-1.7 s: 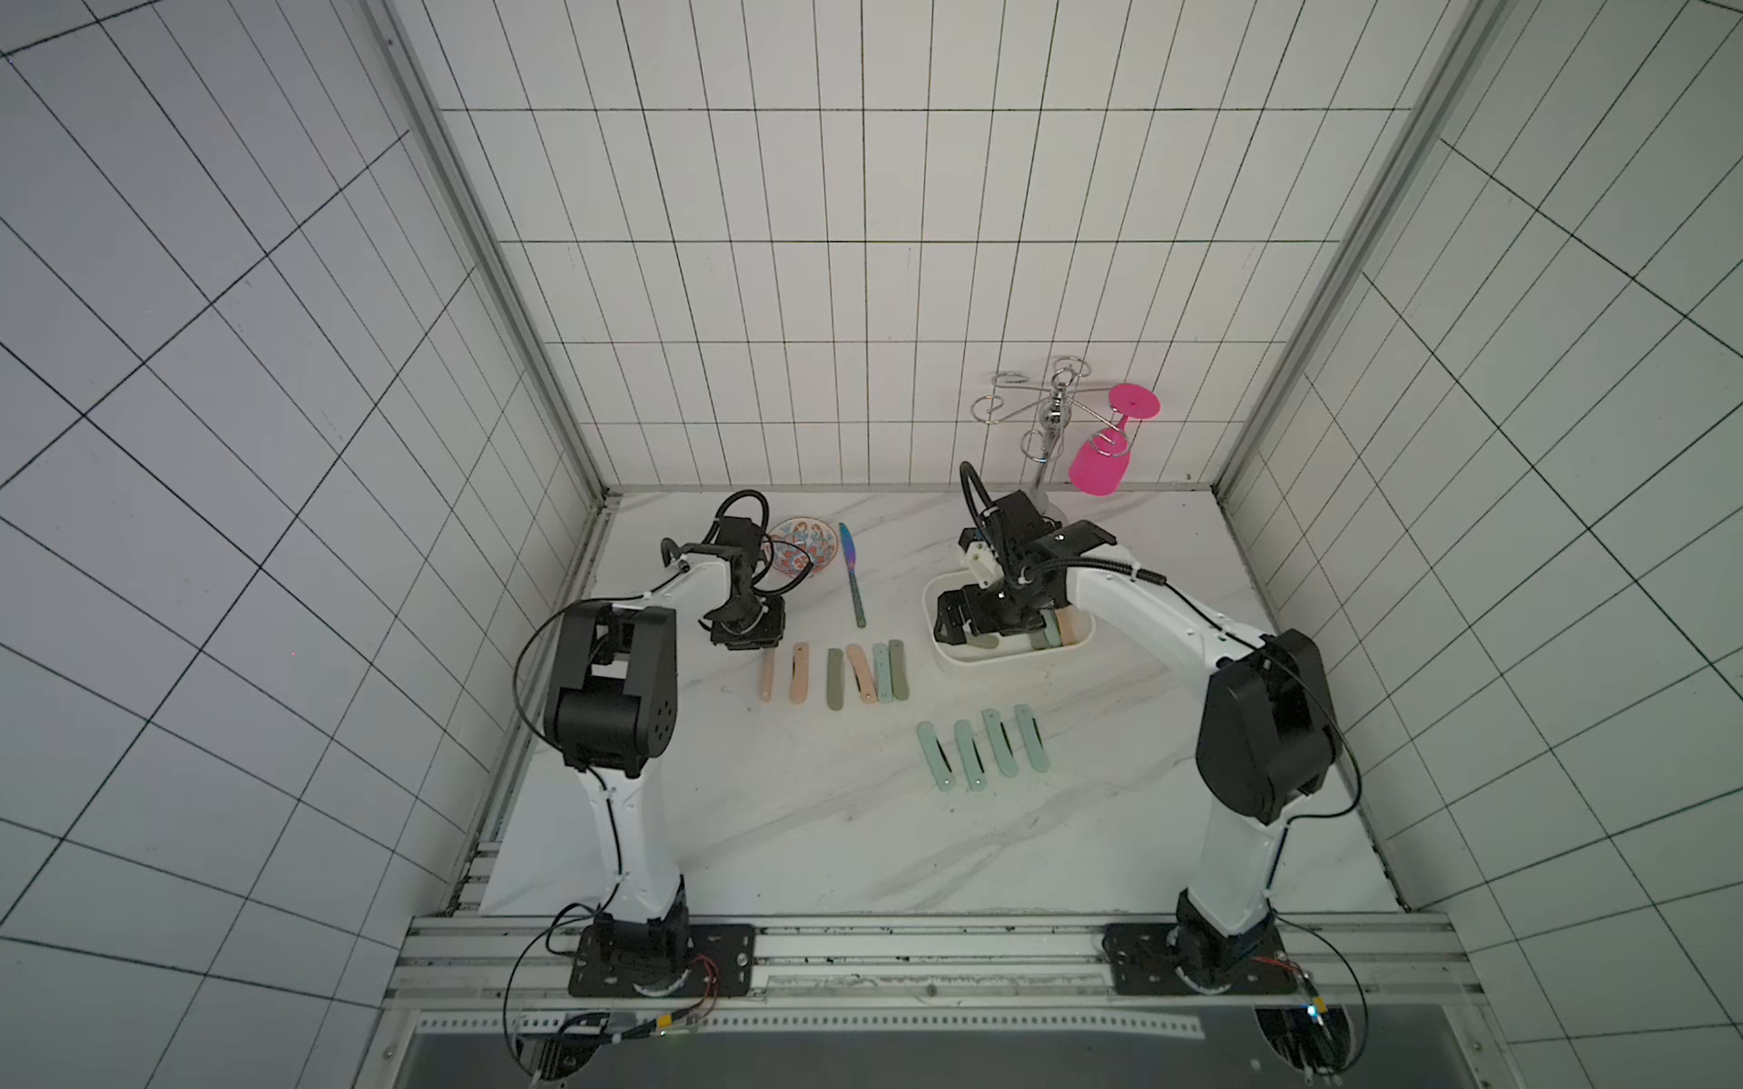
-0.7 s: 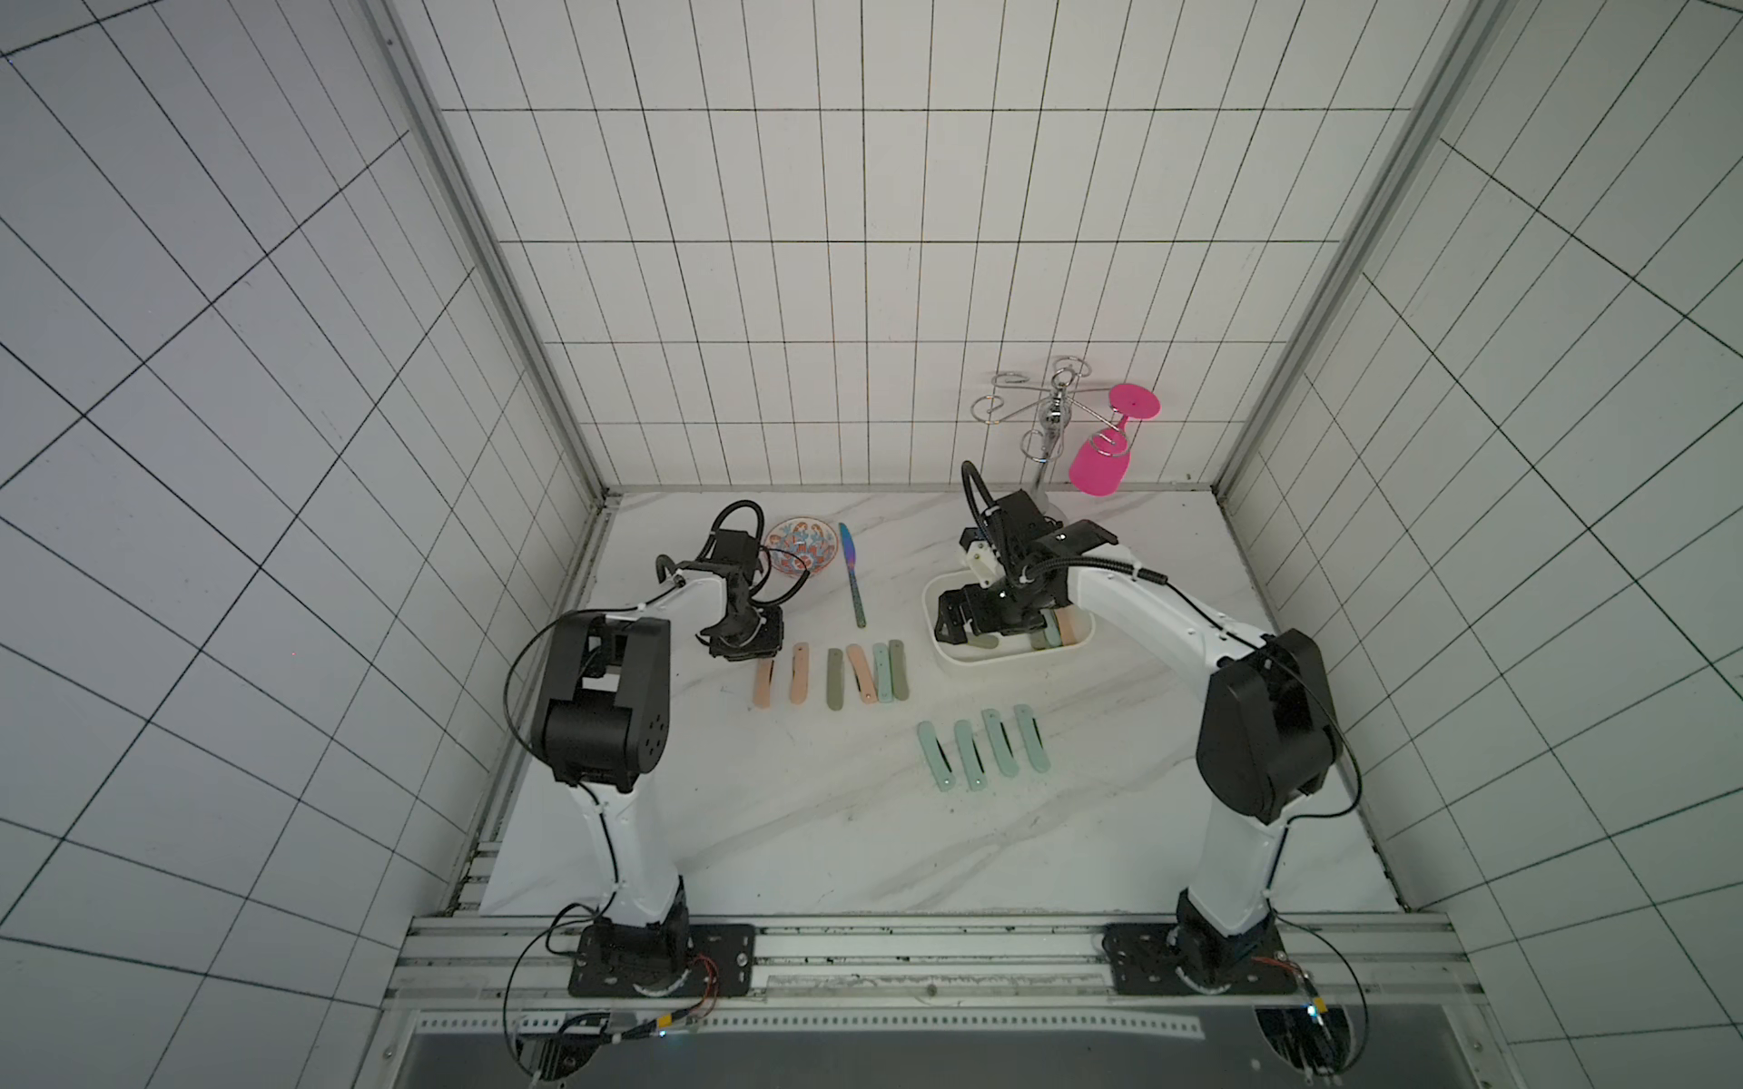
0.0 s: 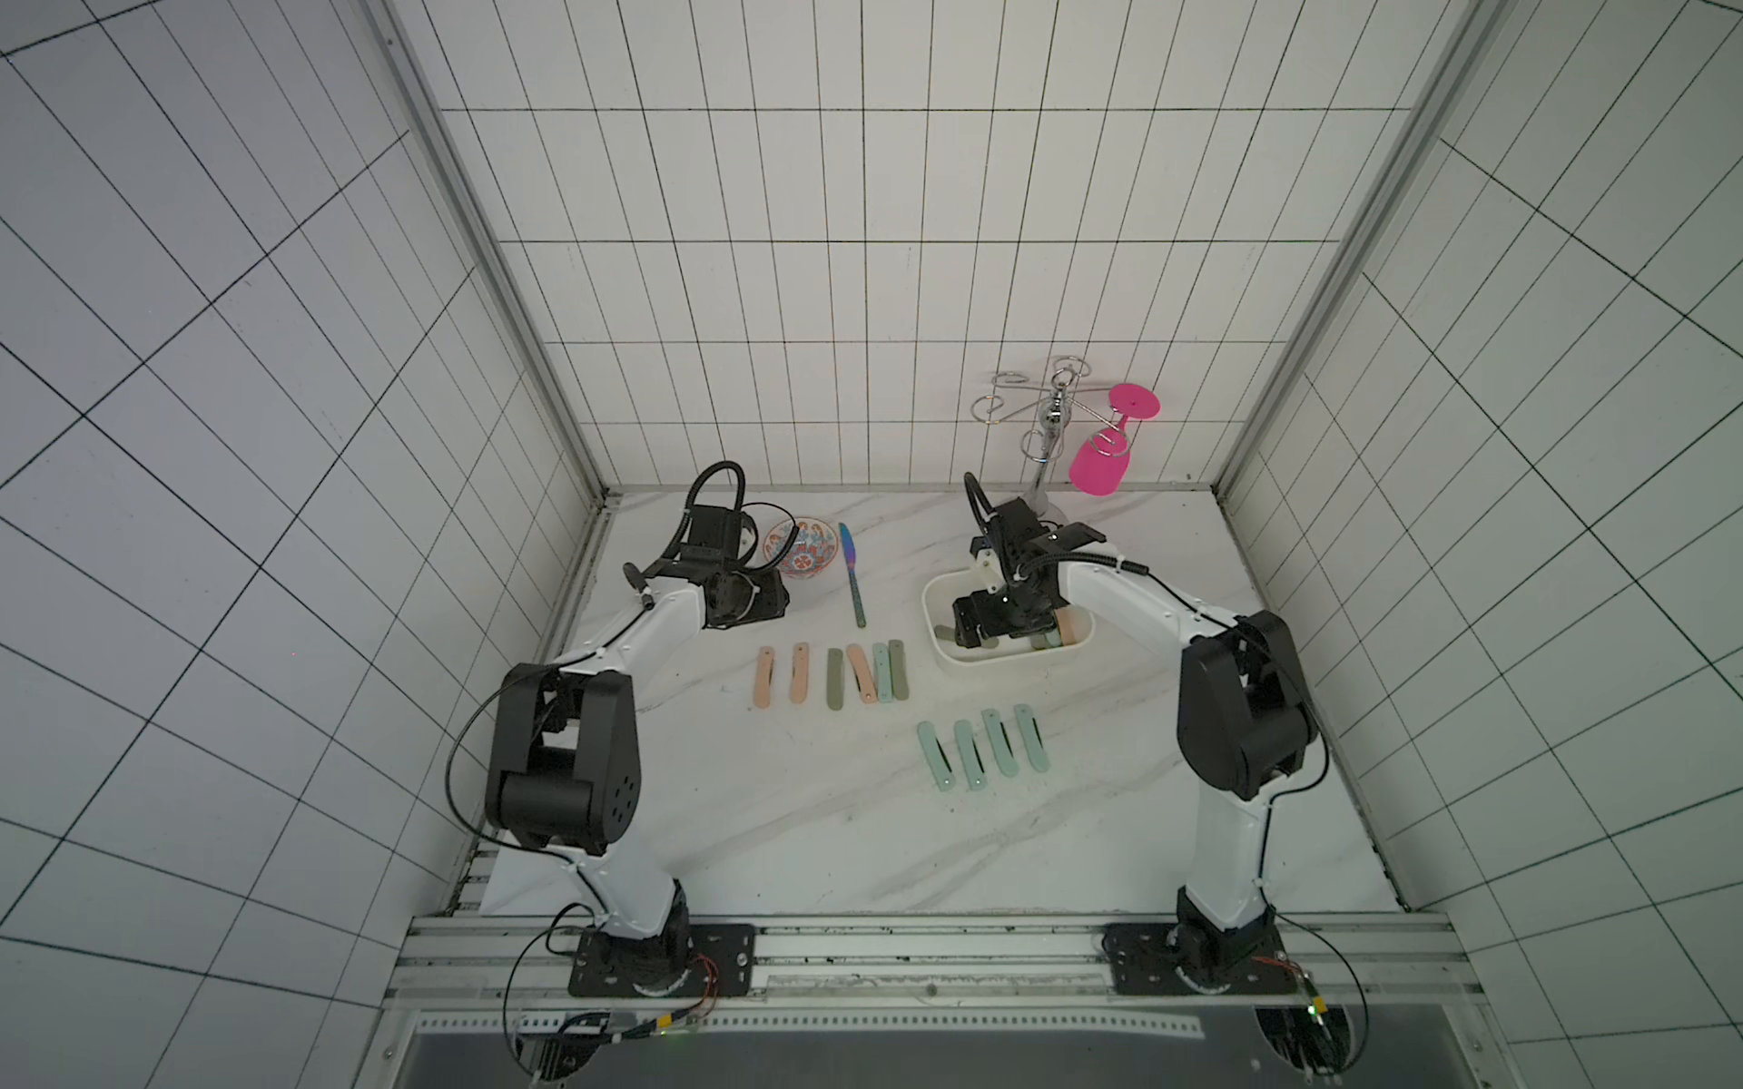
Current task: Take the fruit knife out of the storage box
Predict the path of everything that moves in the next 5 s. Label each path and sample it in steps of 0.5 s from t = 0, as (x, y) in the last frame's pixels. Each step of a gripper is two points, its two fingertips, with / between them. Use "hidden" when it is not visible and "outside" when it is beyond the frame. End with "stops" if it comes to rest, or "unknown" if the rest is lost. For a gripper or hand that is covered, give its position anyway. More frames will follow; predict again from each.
olive folding fruit knife: (959, 637) (959, 635) (959, 633) (962, 631) (971, 630) (975, 628) (974, 626) (969, 622) (956, 611) (937, 594) (923, 604)
left gripper: (790, 604)/(776, 588) (796, 599)/(782, 583) (802, 594)/(789, 578) (807, 591)/(794, 574) (810, 591)/(797, 574) (812, 591)/(799, 574) (816, 592)/(803, 575) (828, 595)/(815, 576) (856, 589)/(842, 571) (899, 577)/(885, 564) (915, 585)/(901, 572)
right gripper: (959, 645)/(959, 626) (964, 646)/(964, 626) (969, 647)/(969, 626) (973, 644)/(973, 624) (974, 633)/(974, 618) (973, 628)/(975, 615) (969, 628)/(976, 617) (965, 634)/(976, 623) (954, 629)/(964, 618) (934, 615)/(942, 604) (920, 626)/(929, 615)

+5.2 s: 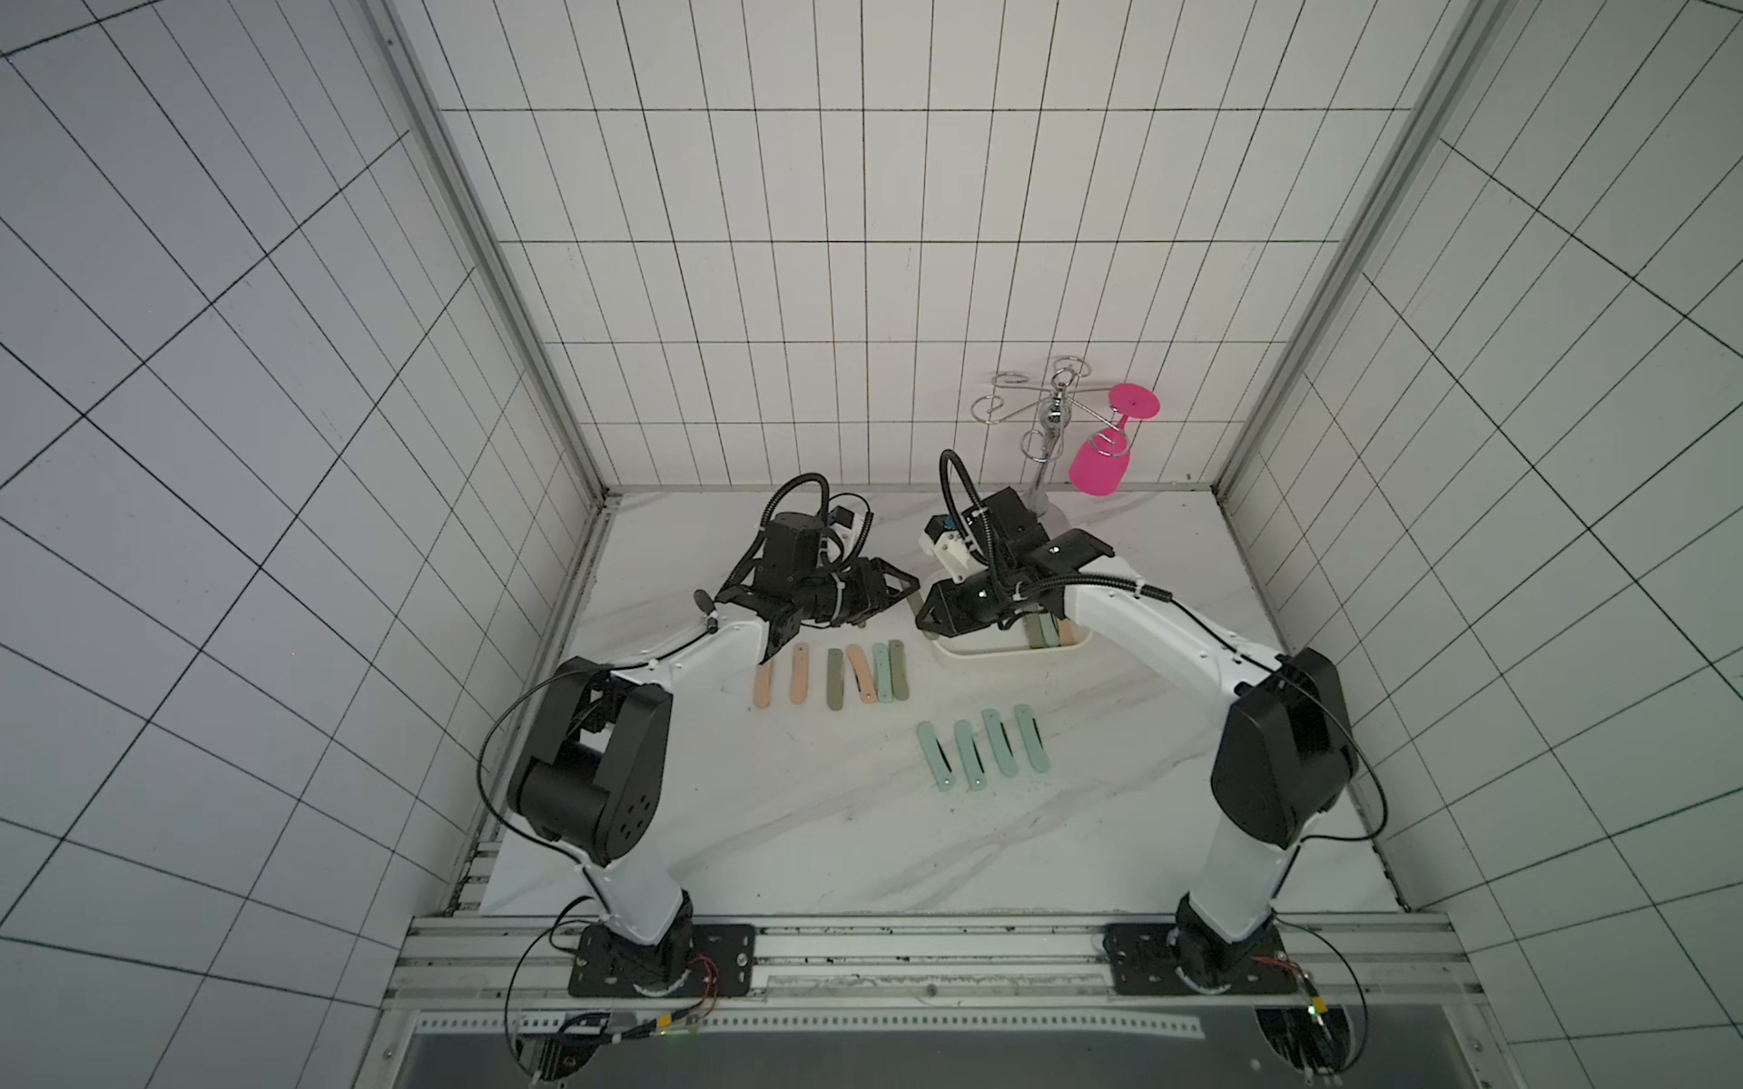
olive folding fruit knife: (920, 607) (919, 610) (907, 610) (783, 614) (735, 648) (735, 659) (735, 670) stops
left gripper: (920, 585)/(907, 574) (920, 592)/(912, 583) (912, 594)/(907, 585) (789, 604)/(778, 599) (744, 640)/(730, 640) (744, 650)/(729, 650) (744, 660)/(727, 660) stops

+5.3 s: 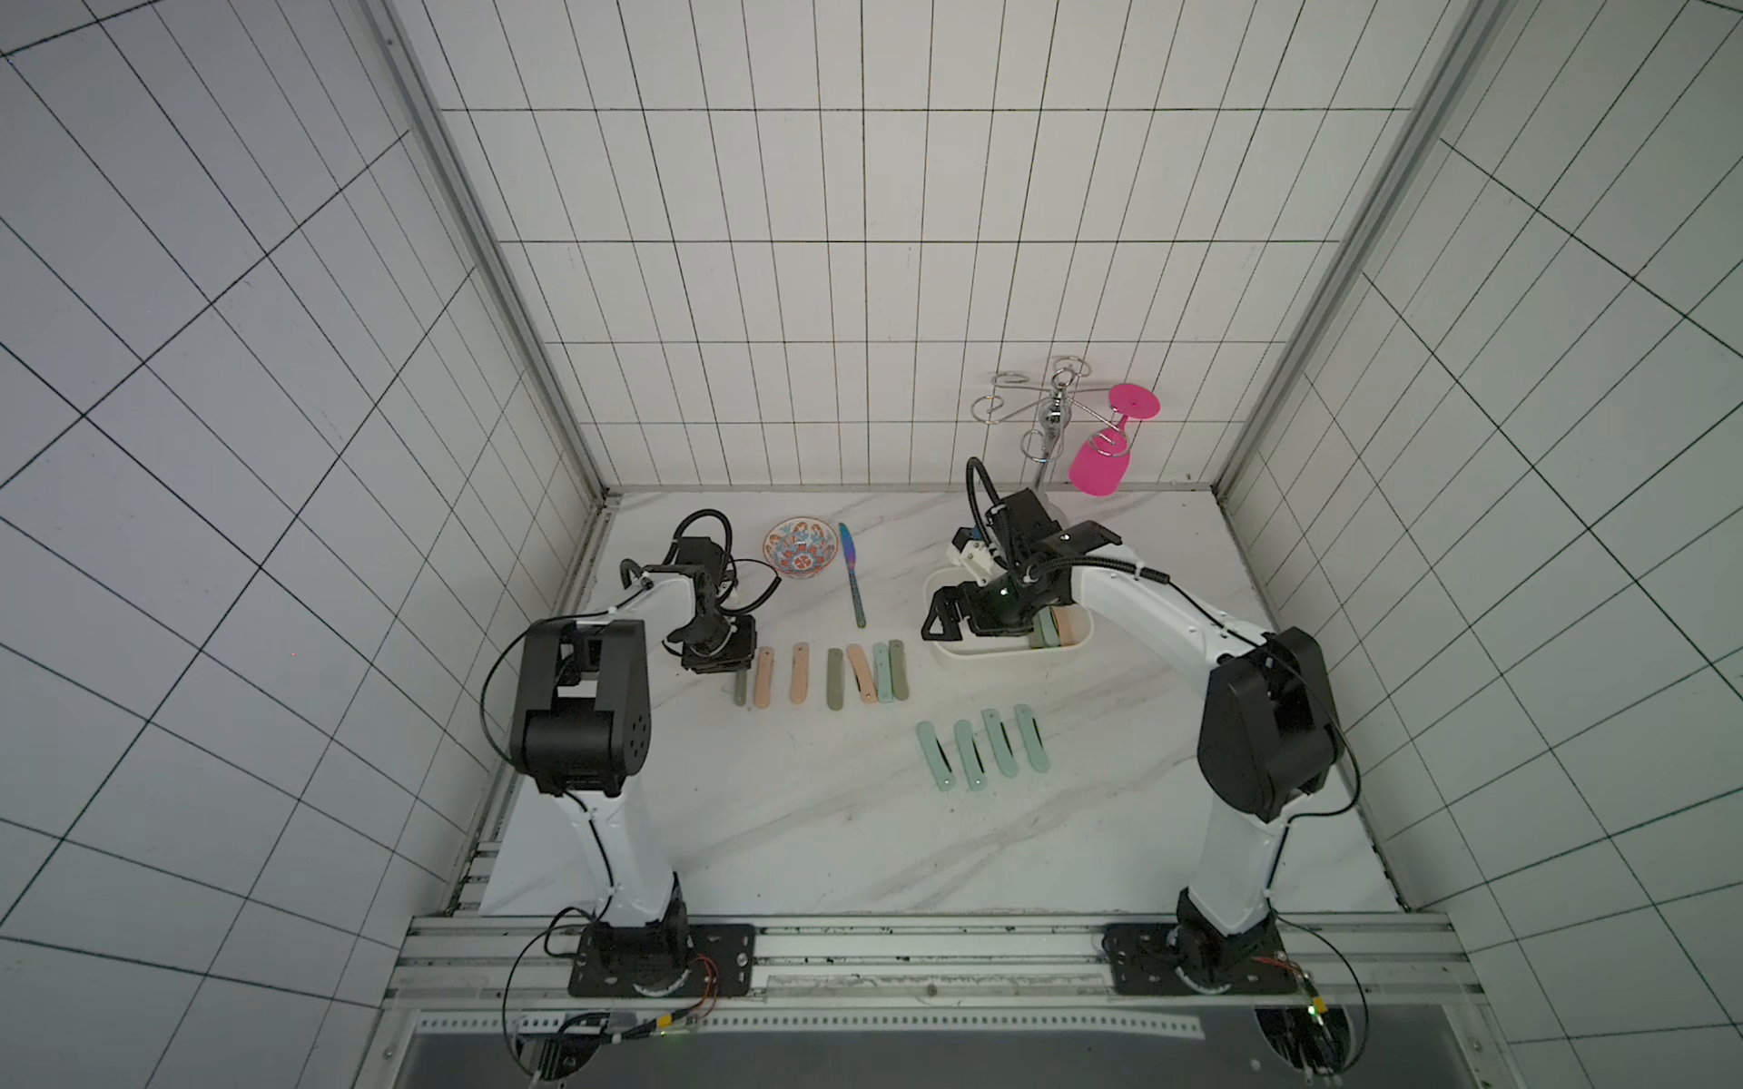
olive folding fruit knife: (1032, 621) (1032, 621) (1032, 621) (1032, 621) (1032, 621) (1025, 621) (1017, 621) (1006, 621) (990, 602) (970, 617) (937, 712)
left gripper: (746, 667)/(730, 667) (746, 667)/(722, 667) (754, 638)/(730, 636) (765, 632)/(744, 623) (785, 620)/(768, 604) (794, 613)/(778, 597) (802, 610)/(786, 594) (810, 610)/(796, 591) (823, 607)/(809, 588) stops
right gripper: (923, 640)/(923, 623) (923, 643)/(923, 626) (938, 632)/(940, 616) (978, 623)/(986, 607) (999, 626)/(1015, 614) (1009, 626)/(1028, 620) (1008, 624)/(1025, 621) (998, 626)/(1015, 623) (985, 611)/(998, 608) (967, 630)/(981, 625) (934, 723)/(948, 715)

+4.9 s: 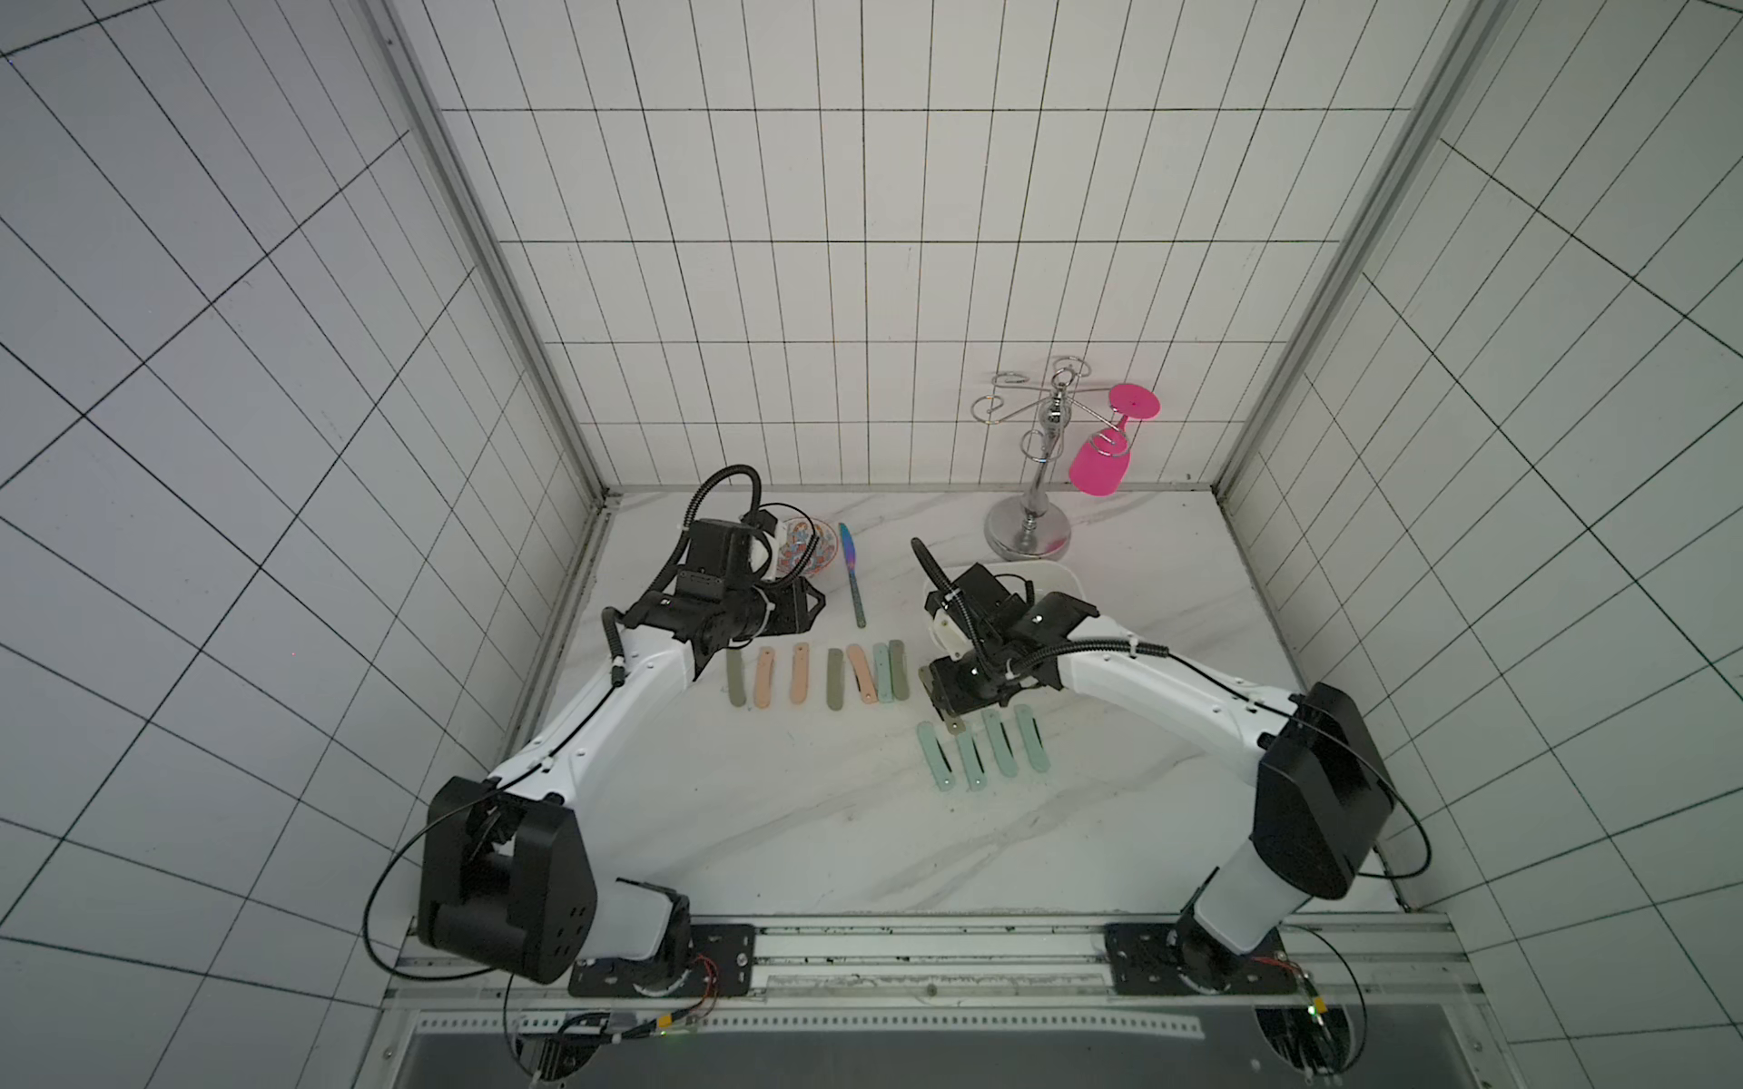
olive folding fruit knife: (942, 700) (918, 762) stops
left gripper: (825, 607)/(812, 588) (830, 610)/(816, 590) (835, 612)/(822, 595) (836, 615)/(823, 596) (836, 615)/(823, 596) (836, 615)/(823, 596) (839, 611)/(826, 594) (845, 585)/(832, 568) (858, 577)/(845, 561) stops
right gripper: (940, 713)/(953, 705) (913, 764)/(927, 756) (910, 773)/(923, 765) (907, 768)/(921, 760) (902, 766)/(921, 756) (897, 758)/(914, 744) (908, 697)/(909, 676) (963, 621)/(971, 604) (981, 618)/(992, 604) (995, 615)/(1009, 604) (1014, 611)/(1030, 606)

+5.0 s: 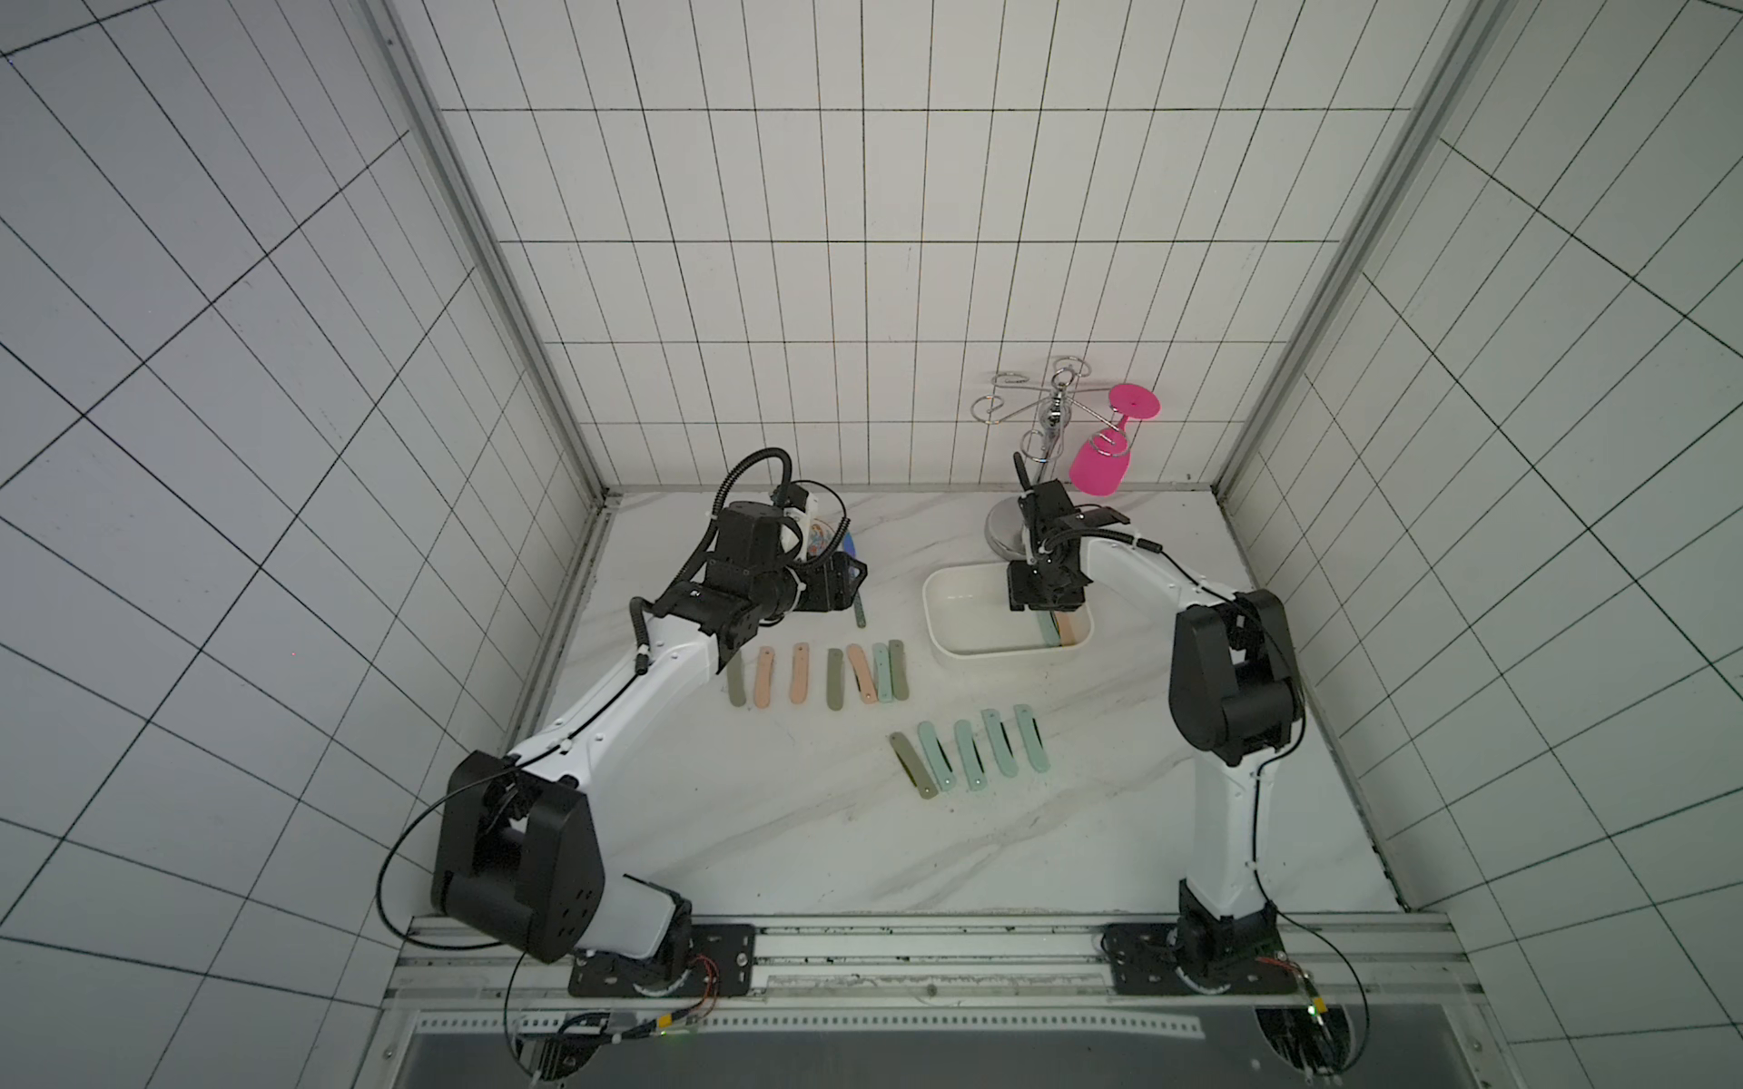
mint folding fruit knife: (1046, 621) (1043, 620) (1029, 617) (1012, 613) (991, 610) (950, 615) (937, 621) (931, 626) (929, 626) (908, 649) (874, 722)
left gripper: (869, 572)/(855, 558) (869, 572)/(856, 558) (872, 574)/(859, 558) (877, 574)/(863, 560) (890, 580)/(877, 564) (929, 591)/(915, 577) (934, 585)/(920, 574) (929, 594)/(920, 585) (926, 596)/(920, 588) (908, 617)/(900, 608) (879, 687)/(868, 681)
right gripper: (1013, 610)/(1029, 604) (1022, 623)/(1040, 617) (1021, 620)/(1037, 615) (1004, 619)/(1020, 613) (983, 615)/(999, 610) (942, 621)/(956, 613) (929, 626)/(942, 618) (923, 632)/(937, 621) (920, 632)/(931, 621) (910, 637)/(908, 616) (930, 612)/(927, 595)

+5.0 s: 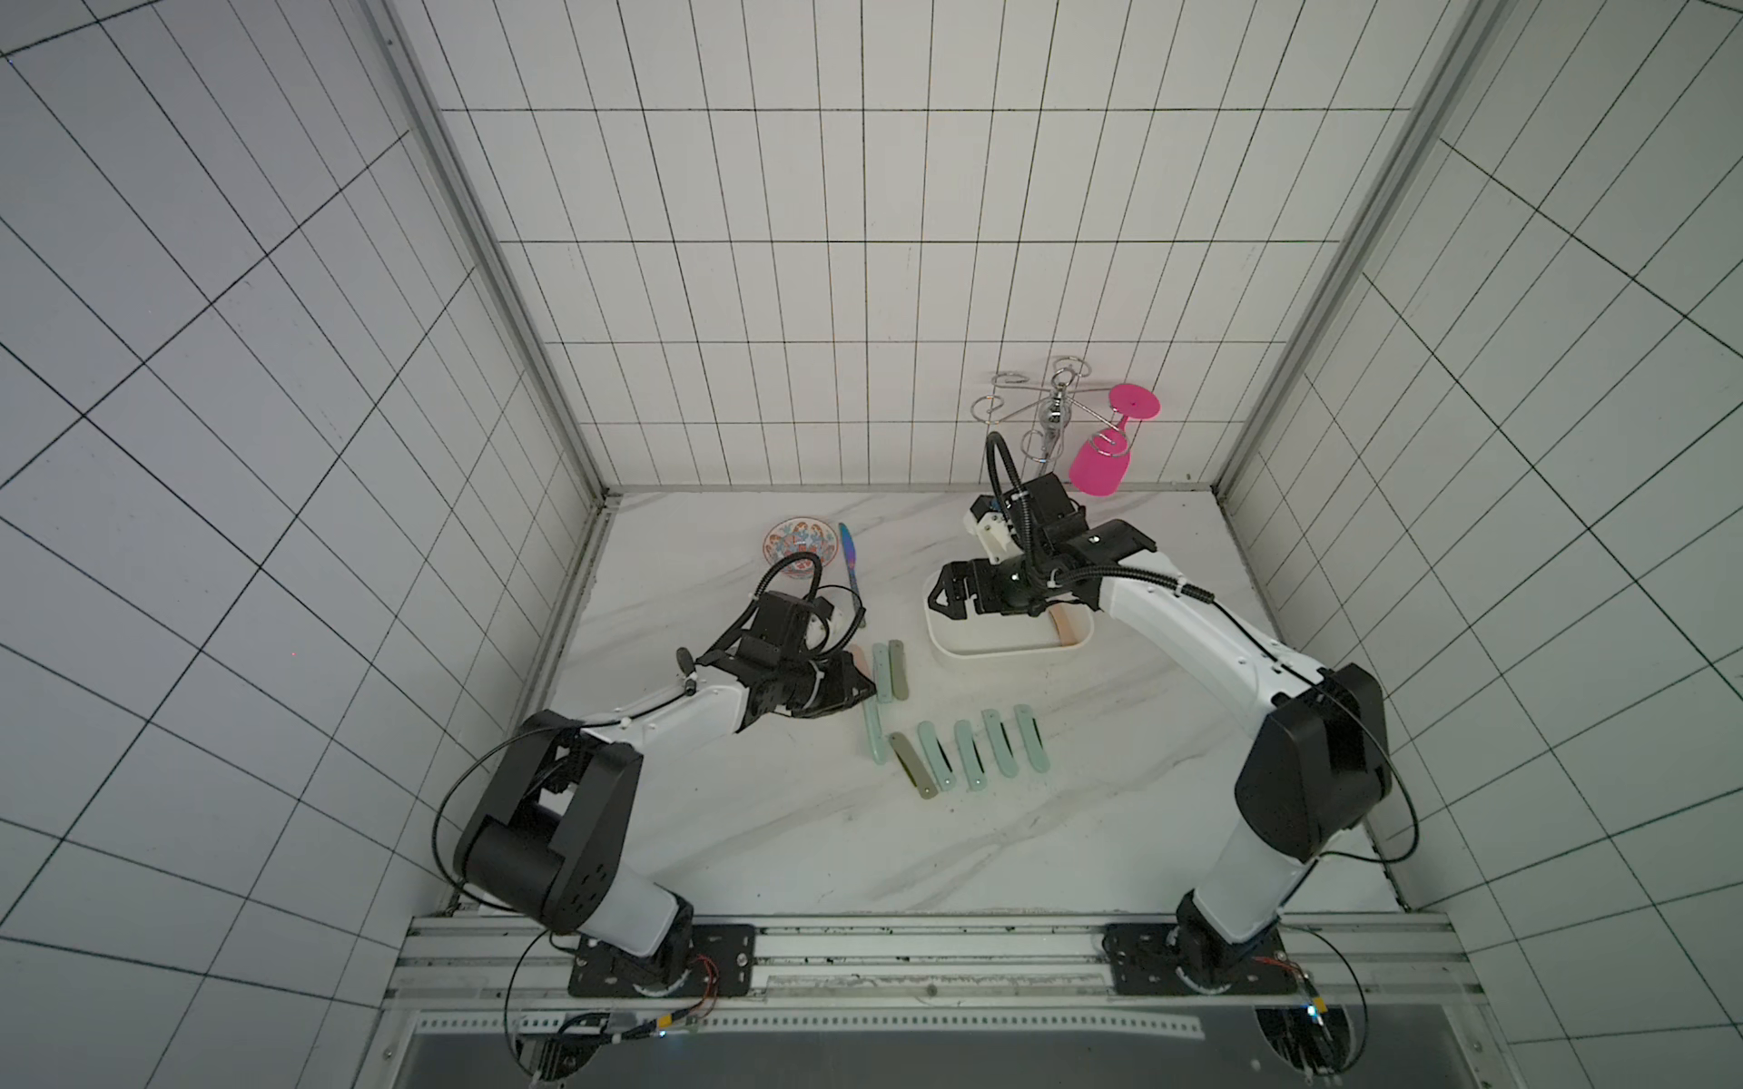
mint folding fruit knife: (871, 727) (867, 766) stops
left gripper: (877, 692)/(866, 686) (873, 729)/(860, 728) (877, 735)/(863, 735) (880, 735)/(861, 738) (877, 716)/(863, 708) (867, 651)/(851, 641) (857, 624)/(843, 608) stops
right gripper: (931, 610)/(929, 594) (930, 632)/(930, 616) (934, 645)/(934, 629) (934, 645)/(934, 629) (942, 645)/(942, 629) (971, 645)/(976, 629) (987, 633)/(997, 619) (995, 632)/(1008, 620) (1001, 633)/(1018, 622) stops

